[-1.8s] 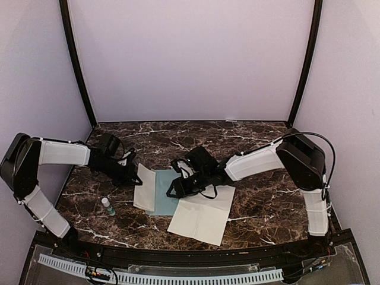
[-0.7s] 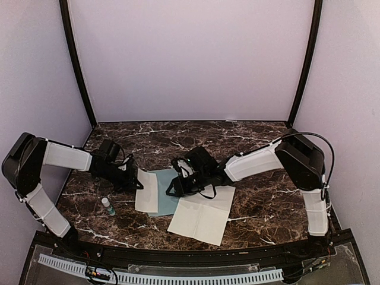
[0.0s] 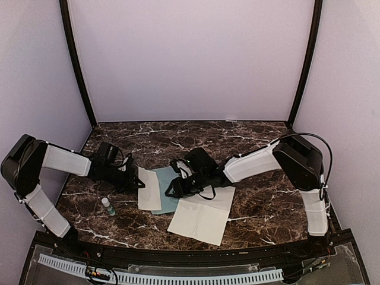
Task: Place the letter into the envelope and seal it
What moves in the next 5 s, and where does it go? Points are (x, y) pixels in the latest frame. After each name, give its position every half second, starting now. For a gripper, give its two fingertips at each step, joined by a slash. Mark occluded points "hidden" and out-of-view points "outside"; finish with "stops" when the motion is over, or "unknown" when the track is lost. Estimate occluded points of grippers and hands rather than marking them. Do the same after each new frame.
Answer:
small folded white letter: (150, 189) (149, 187) (152, 189) (154, 191) (154, 191) (154, 192) (154, 192) (154, 192) (155, 192) (156, 192) (159, 189)
robot's left gripper: (144, 186)/(144, 185) (144, 183)/(144, 183) (147, 187)/(147, 187) (149, 188)/(152, 186) (144, 191)/(150, 187) (144, 196)/(148, 193) (148, 200)/(148, 200) (148, 200)/(148, 200) (148, 201)/(148, 201) (150, 200)/(150, 200) (156, 197)/(156, 197)
robot's right gripper: (166, 195)/(173, 194) (166, 195)/(173, 194) (165, 195)/(172, 194) (165, 195)/(171, 195) (165, 195)/(171, 195) (165, 195)/(171, 195) (165, 195)/(171, 194) (170, 184)/(181, 184) (173, 185)/(184, 185) (171, 187)/(182, 187) (170, 189)/(180, 188)

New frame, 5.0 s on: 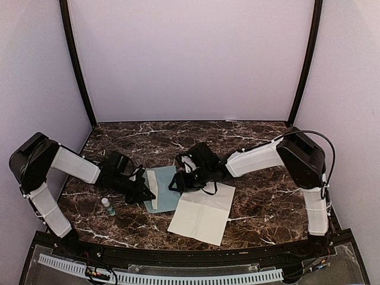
robot's left gripper: (155, 198)/(155, 198) (151, 194)/(156, 191) (144, 188)/(153, 184) (146, 182)/(155, 178) (149, 179)/(158, 175) (152, 179)/(161, 175) (146, 169)/(157, 164) (159, 187)/(169, 183) (167, 200)/(177, 197) (174, 202)/(183, 199) (179, 201)/(186, 199)
robot's right gripper: (170, 189)/(180, 188) (170, 187)/(180, 187) (171, 185)/(181, 185) (169, 183)/(180, 183) (167, 181)/(178, 182) (167, 181)/(177, 181) (175, 169)/(190, 169) (217, 184)/(233, 187) (225, 202)/(238, 209) (220, 205)/(230, 211) (219, 205)/(228, 211)

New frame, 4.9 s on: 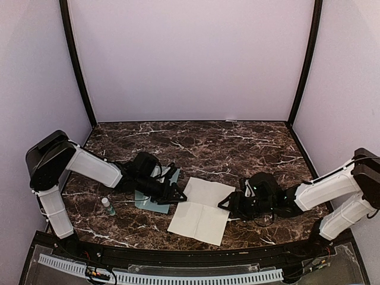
large creased white paper sheet: (202, 210) (202, 209) (202, 208) (201, 207) (193, 182) (188, 177) (184, 181) (180, 183) (178, 184) (178, 182) (180, 180)
robot's left gripper: (178, 201)/(186, 199) (182, 200)/(187, 198) (183, 199)/(184, 199) (183, 193)/(183, 193) (184, 164)/(184, 164) (180, 156)/(180, 156) (179, 156)/(179, 156) (179, 158)/(179, 158) (179, 158)/(179, 158) (177, 161)/(177, 161) (175, 160)/(177, 159)
robot's right gripper: (219, 205)/(229, 211) (218, 205)/(228, 211) (218, 205)/(228, 211) (222, 202)/(235, 209) (223, 161)/(238, 159) (196, 168)/(210, 154) (187, 183)/(196, 167) (185, 180)/(191, 168) (179, 186)/(188, 167) (178, 187)/(180, 179) (179, 182)/(179, 182)

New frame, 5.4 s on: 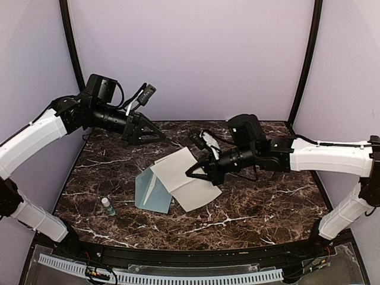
large creased white paper sheet: (185, 179) (184, 181) (184, 181) (182, 179) (182, 181) (184, 181) (187, 173) (190, 172) (192, 165) (191, 160) (190, 150)
robot's left gripper: (161, 132)/(165, 139) (178, 152)/(177, 159) (179, 158)/(179, 158) (180, 161)/(180, 161) (180, 162)/(180, 162) (181, 159)/(181, 163) (180, 156)/(180, 156) (176, 149)/(176, 149) (152, 123)/(162, 133) (175, 141)/(186, 161) (152, 134)/(164, 135)
robot's right gripper: (187, 174)/(187, 174) (187, 175)/(187, 175) (187, 176)/(188, 171) (187, 154)/(190, 147) (186, 153)/(187, 151) (187, 151)/(187, 151) (188, 162)/(191, 156) (195, 167)/(196, 165) (198, 158)/(198, 158) (195, 152)/(195, 152) (198, 143)/(198, 143)

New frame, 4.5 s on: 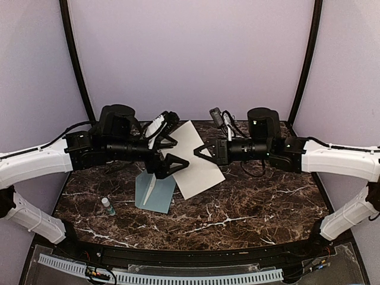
large creased white paper sheet: (191, 160) (190, 149) (187, 145) (182, 141) (194, 153) (188, 159) (185, 166) (183, 173) (182, 176) (183, 179) (183, 182)
robot's left gripper: (175, 141)/(187, 162) (154, 134)/(164, 135) (167, 136)/(166, 135) (162, 129)/(162, 129) (134, 106)/(142, 103) (175, 144)/(179, 153) (179, 151)/(180, 160) (181, 156)/(182, 161) (181, 161)/(181, 161) (181, 164)/(181, 165) (180, 168)/(180, 168)
robot's right gripper: (195, 152)/(195, 152) (198, 142)/(198, 142) (198, 140)/(198, 139) (200, 157)/(200, 157) (203, 156)/(203, 156) (196, 161)/(196, 160) (192, 168)/(192, 168) (190, 173)/(190, 173) (192, 174)/(192, 173) (206, 154)/(211, 141) (188, 162)/(192, 151)

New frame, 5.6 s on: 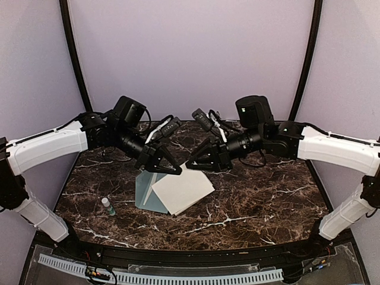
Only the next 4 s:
large creased white paper sheet: (183, 188) (183, 185) (186, 182) (190, 181) (193, 179) (195, 172) (193, 155) (194, 147) (197, 157)
robot's left gripper: (180, 172)/(180, 172) (182, 170)/(180, 174) (180, 170)/(179, 175) (174, 173)/(174, 177) (171, 177)/(171, 180) (166, 168)/(167, 177) (173, 147)/(169, 153) (179, 151)/(177, 152) (181, 158)/(181, 158)
robot's right gripper: (187, 166)/(187, 162) (187, 164)/(187, 164) (191, 162)/(191, 162) (195, 162)/(195, 161) (198, 159)/(198, 159) (203, 155)/(203, 155) (210, 134)/(210, 134) (214, 126)/(214, 126) (218, 133)/(225, 126)

